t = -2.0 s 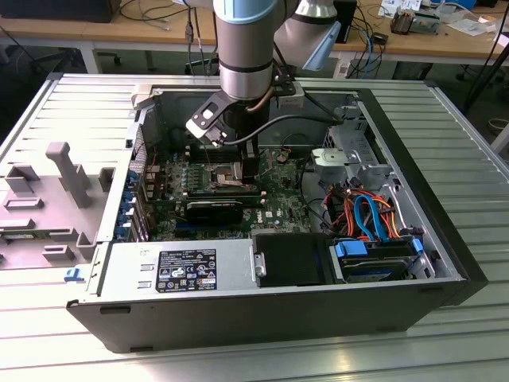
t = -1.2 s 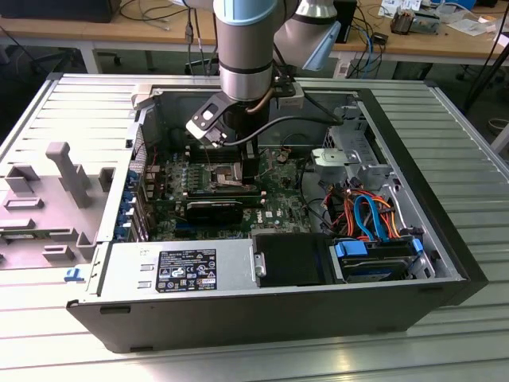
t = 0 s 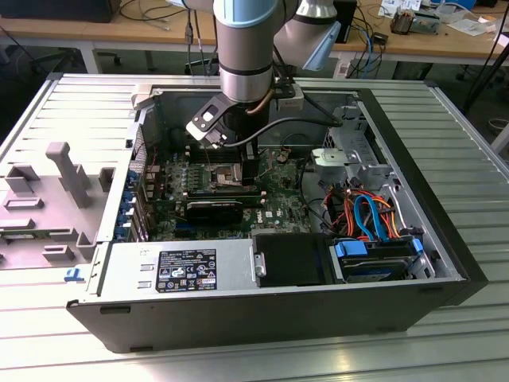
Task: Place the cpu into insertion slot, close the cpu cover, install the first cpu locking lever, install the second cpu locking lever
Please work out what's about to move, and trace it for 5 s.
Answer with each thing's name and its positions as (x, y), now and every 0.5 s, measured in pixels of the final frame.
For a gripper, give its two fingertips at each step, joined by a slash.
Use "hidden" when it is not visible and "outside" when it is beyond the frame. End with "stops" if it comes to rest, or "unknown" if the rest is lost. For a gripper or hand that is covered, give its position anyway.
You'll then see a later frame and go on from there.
metal cpu socket cover: (248, 174) (248, 174) (248, 174) (248, 174) (248, 174) (248, 174) (248, 174) (246, 173) (241, 173) (236, 173) (231, 174)
gripper: (248, 184)/(245, 168) (248, 184)/(245, 168) (248, 185)/(245, 168) (248, 185)/(245, 169) (248, 185)/(245, 169) (247, 186)/(245, 169) (247, 186)/(244, 169) (247, 185)/(244, 168) (242, 184)/(240, 167) (238, 181)/(236, 165) (238, 180)/(236, 164)

